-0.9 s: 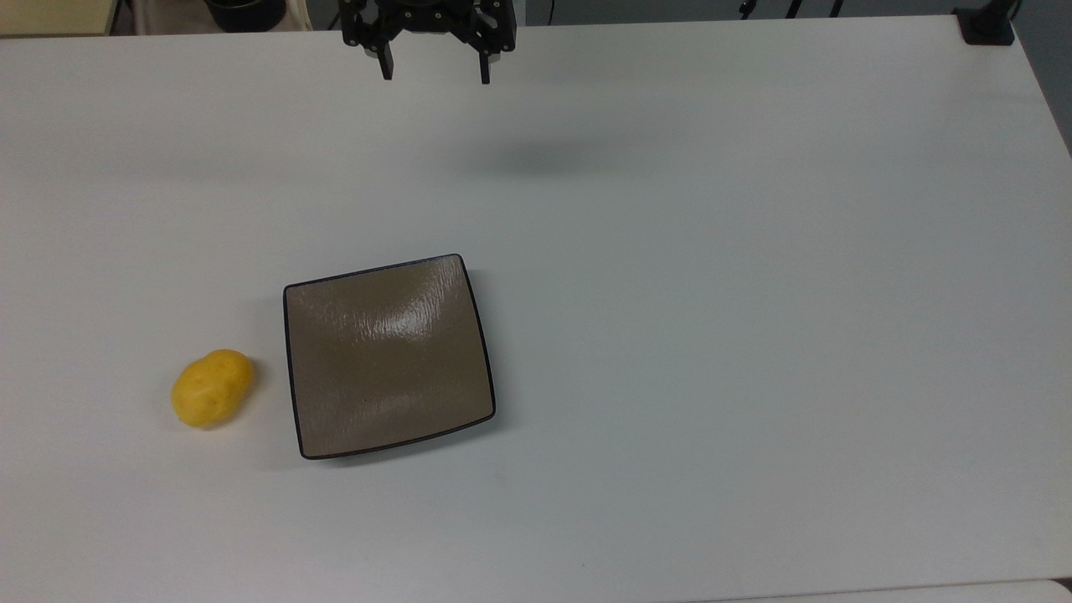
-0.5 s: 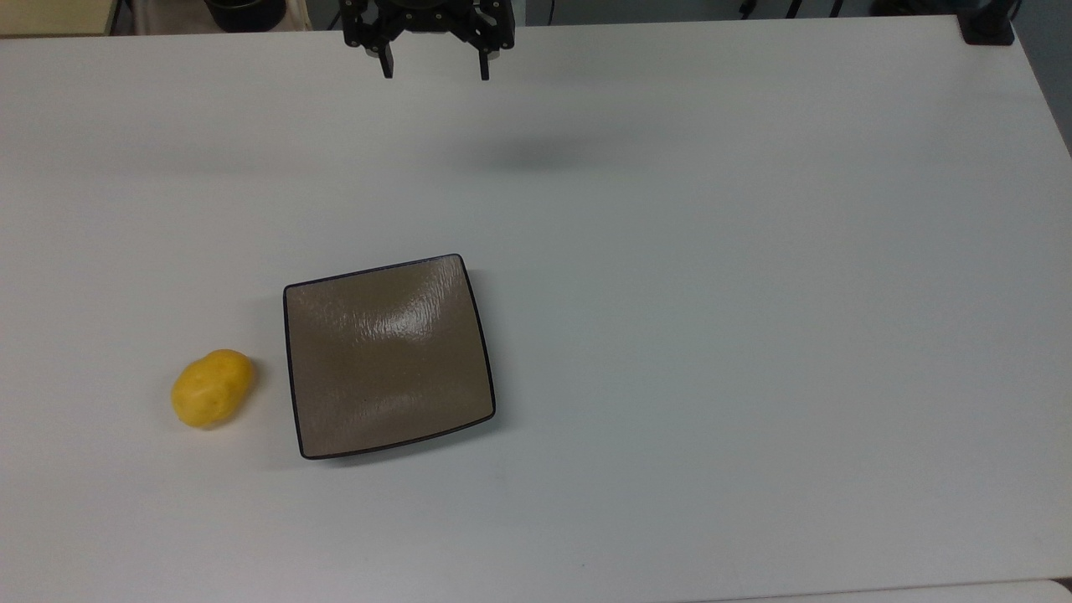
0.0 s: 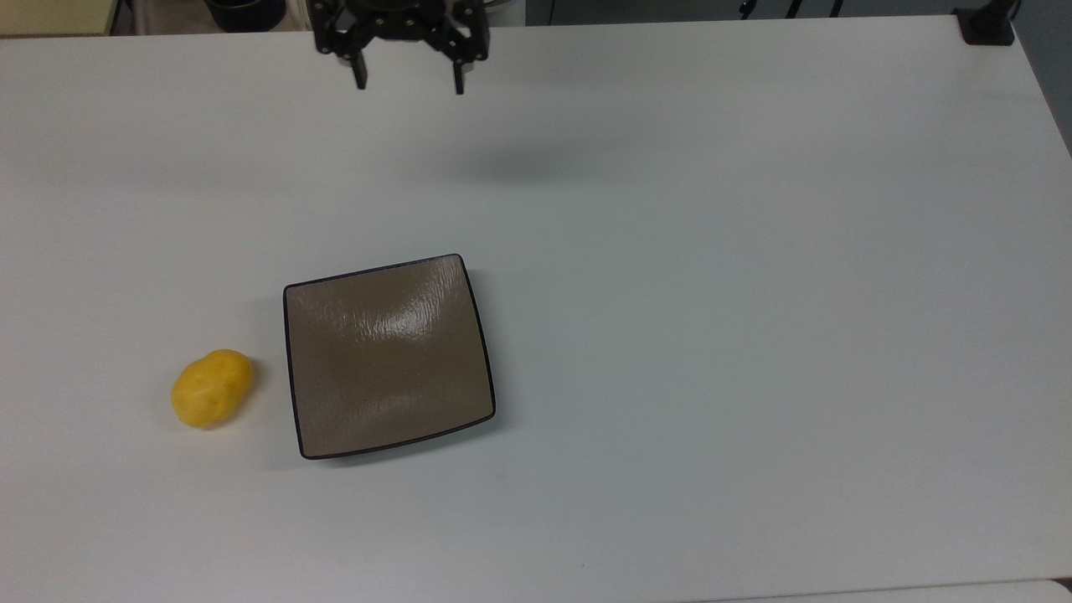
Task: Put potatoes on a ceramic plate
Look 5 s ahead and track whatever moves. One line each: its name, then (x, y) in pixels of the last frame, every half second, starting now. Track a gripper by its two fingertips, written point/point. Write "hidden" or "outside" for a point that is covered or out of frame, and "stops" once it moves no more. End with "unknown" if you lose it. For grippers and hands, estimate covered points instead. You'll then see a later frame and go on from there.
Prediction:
yellow potato: (213, 389) (213, 389) (213, 389) (213, 389) (213, 388) (211, 387) (204, 381) (187, 376) (188, 364) (302, 346) (387, 339)
gripper: (369, 82)/(458, 86) (289, 143)/(369, 168) (217, 208)/(260, 258) (165, 281)/(195, 337) (177, 328)/(208, 383) (182, 340)/(215, 395) (180, 362)/(207, 408) (165, 369)/(189, 410) (155, 348)/(181, 391) (288, 335)/(325, 374) (309, 320)/(364, 370)

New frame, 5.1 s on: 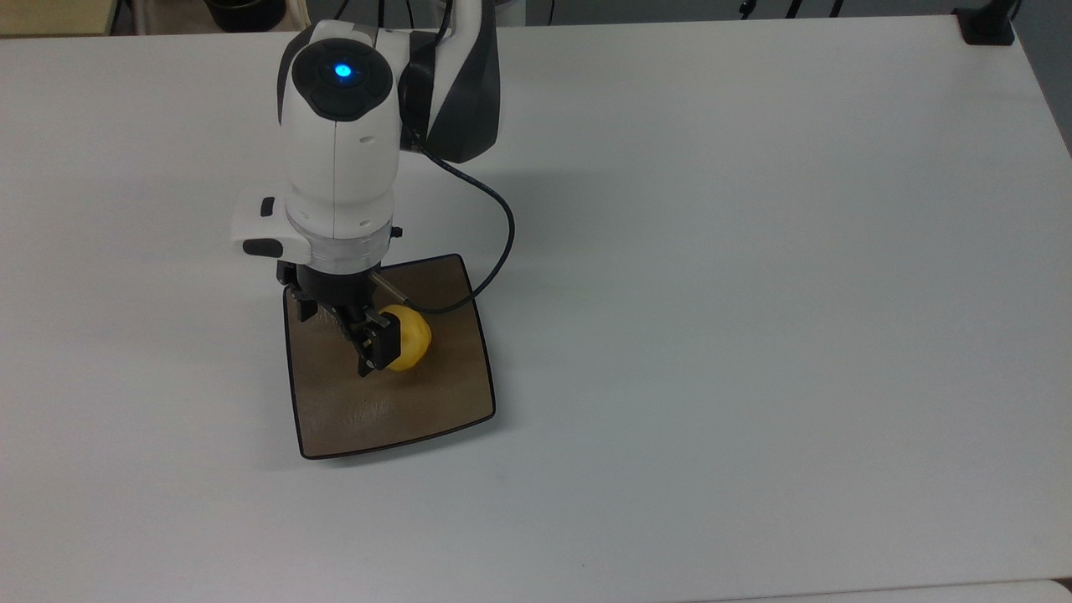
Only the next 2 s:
yellow potato: (399, 338) (405, 369) stops
gripper: (309, 319)/(364, 370) (304, 267)/(366, 315) (313, 171)/(392, 203) (393, 87)/(477, 99) (399, 75)/(483, 81)

